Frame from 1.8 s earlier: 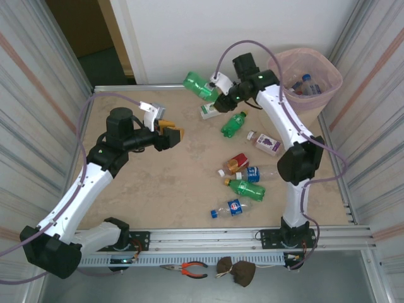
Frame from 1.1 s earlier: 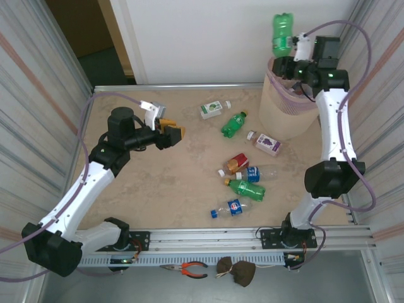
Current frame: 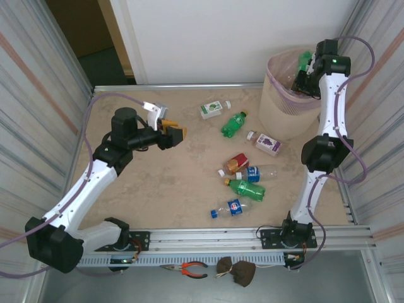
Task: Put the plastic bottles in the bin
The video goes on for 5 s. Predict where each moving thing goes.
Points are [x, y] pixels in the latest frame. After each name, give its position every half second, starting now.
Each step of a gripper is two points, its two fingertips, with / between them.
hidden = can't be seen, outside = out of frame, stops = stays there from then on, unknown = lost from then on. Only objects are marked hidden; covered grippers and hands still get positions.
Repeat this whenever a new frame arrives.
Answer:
large green soda bottle: [304, 66] [302, 76] hidden hidden hidden hidden hidden hidden hidden hidden hidden
robot's left gripper: [178, 125]/[187, 130] [178, 126]/[187, 131] [178, 126]/[187, 131] [180, 126]/[188, 130] [188, 109]/[197, 116] [194, 101]/[205, 117] [199, 105]/[207, 121] [195, 94]/[204, 110] [199, 95]/[207, 111] [203, 101]/[209, 118] [205, 103]/[210, 120]
robot's right gripper: [296, 91]/[303, 93] [295, 92]/[303, 94] [293, 88]/[305, 93] [299, 76]/[312, 81] [305, 78]/[320, 83] [310, 89]/[325, 94] [311, 92]/[325, 97] [310, 95]/[324, 100] stops

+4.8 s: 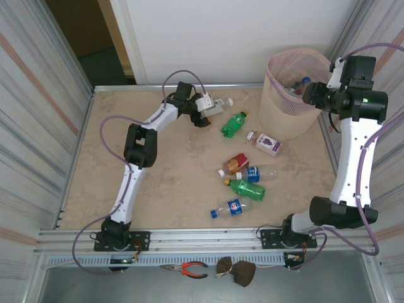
clear bottle with white and green label: [216, 107] [220, 104] [226, 106] [226, 106] [226, 106] [226, 106] [226, 106] [226, 106] [225, 106] [224, 105] [223, 98]
robot's left gripper: [206, 102]/[211, 119] [206, 103]/[210, 119] [207, 105]/[213, 121] [204, 98]/[217, 109] [206, 99]/[222, 104] [217, 99]/[235, 104] [216, 105]/[233, 110] [217, 109]/[231, 111] [217, 111]/[231, 113] [216, 115]/[228, 118] [208, 116]/[220, 120]
robot's right gripper: [309, 95]/[323, 100] [308, 95]/[322, 99] [308, 95]/[321, 99] [306, 95]/[320, 99] [307, 95]/[320, 99] [306, 95]/[320, 99] [306, 95]/[320, 99] [306, 95]/[320, 99] [306, 95]/[320, 99] [306, 95]/[320, 99] [300, 96]/[313, 100]

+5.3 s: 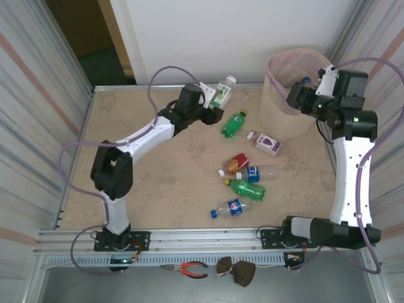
clear bottle with white and green label: [222, 94] [242, 80] [245, 79] [247, 78] [277, 69] [307, 64] [295, 74] [292, 76] [290, 78] [287, 80] [289, 83]
robot's left gripper: [210, 104]/[222, 110] [226, 91]/[238, 102] [230, 88]/[243, 101] [230, 90]/[243, 104] [220, 93]/[235, 109] [211, 107]/[227, 122] [207, 112]/[223, 125] [206, 114]/[222, 127] [207, 116]/[223, 129] [209, 118]/[225, 131] [214, 121]/[228, 132]
robot's right gripper: [290, 95]/[302, 100] [256, 88]/[268, 90] [246, 81]/[255, 84] [244, 82]/[250, 84] [277, 70]/[284, 74] [304, 63]/[312, 69] [291, 76]/[298, 80] [277, 87]/[284, 91] [272, 89]/[281, 94] [277, 86]/[289, 92] [291, 78]/[306, 83]

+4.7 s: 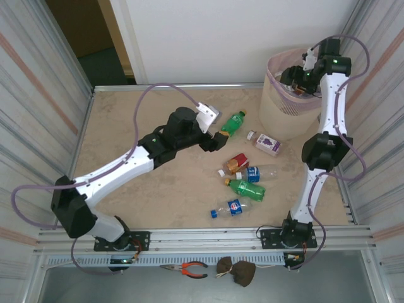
green bottle with yellow cap: [233, 124] [231, 122] [234, 124] [232, 122] [234, 124] [235, 122] [234, 112] [239, 88] [241, 81] [239, 88] [237, 102]
robot's left gripper: [212, 121]/[227, 133] [215, 118]/[228, 128] [220, 116]/[231, 125] [223, 120]/[236, 130] [227, 123]/[237, 131] [228, 124]/[237, 130] [226, 112]/[236, 119] [231, 94]/[241, 103] [240, 84]/[243, 98] [246, 93]/[245, 113] [244, 102]/[241, 125]
robot's right gripper: [283, 82]/[297, 88] [293, 79]/[309, 84] [301, 83]/[318, 89] [301, 88]/[319, 93] [297, 90]/[315, 95] [298, 90]/[315, 95] [288, 93]/[304, 98] [278, 84]/[289, 86] [255, 96]/[267, 79] [248, 107]/[257, 77] [245, 112]/[253, 81]

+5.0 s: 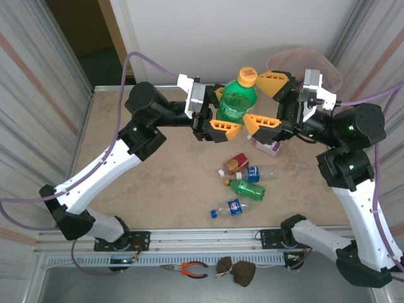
clear bottle with white and green label: hidden hidden hidden hidden hidden [290, 84] [287, 85] [283, 85] [281, 84] [278, 81] [278, 81]
green bottle with yellow cap: [237, 102] [239, 105] [239, 105] [247, 89] [283, 52] [308, 57] [305, 69] [302, 82] [301, 85] [299, 88] [302, 90]
robot's left gripper: [244, 102]/[241, 125] [246, 106]/[242, 130] [244, 104]/[241, 131] [220, 99]/[225, 134] [211, 106]/[220, 135] [211, 112]/[221, 138] [213, 115]/[223, 140] [213, 118]/[223, 141] [209, 119]/[220, 142] [201, 118]/[213, 139] [203, 127]/[214, 144]
robot's right gripper: [245, 112]/[253, 81] [234, 119]/[236, 94] [235, 118]/[236, 98] [239, 100]/[247, 83] [274, 58]/[288, 54] [302, 60]/[315, 60] [302, 82]/[313, 82] [296, 97]/[306, 97] [294, 99]/[306, 99] [293, 93]/[310, 94] [297, 81]/[316, 82]

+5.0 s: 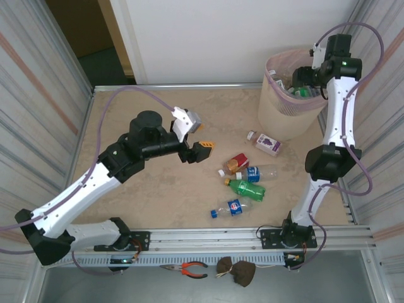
clear Pepsi bottle with blue cap: [232, 208] [232, 208] [232, 208] [232, 208] [232, 208] [233, 206] [236, 201] [234, 157] [237, 136] [240, 132] [242, 129]
robot's left gripper: [203, 127]/[214, 144] [210, 157]/[219, 173] [207, 196]/[211, 213] [212, 205]/[214, 223] [217, 210]/[219, 223] [218, 213]/[219, 222] [219, 205]/[221, 213] [219, 169]/[222, 177] [228, 148]/[229, 158] [233, 143]/[233, 154] [236, 142]/[236, 154]
robot's right gripper: [297, 81]/[316, 81] [296, 77]/[317, 77] [293, 91]/[314, 91] [294, 93]/[315, 93] [295, 94]/[316, 94] [294, 95]/[316, 96] [294, 95]/[315, 93] [281, 98]/[298, 90] [264, 117]/[275, 95] [254, 151]/[253, 114] [231, 147]/[228, 121]

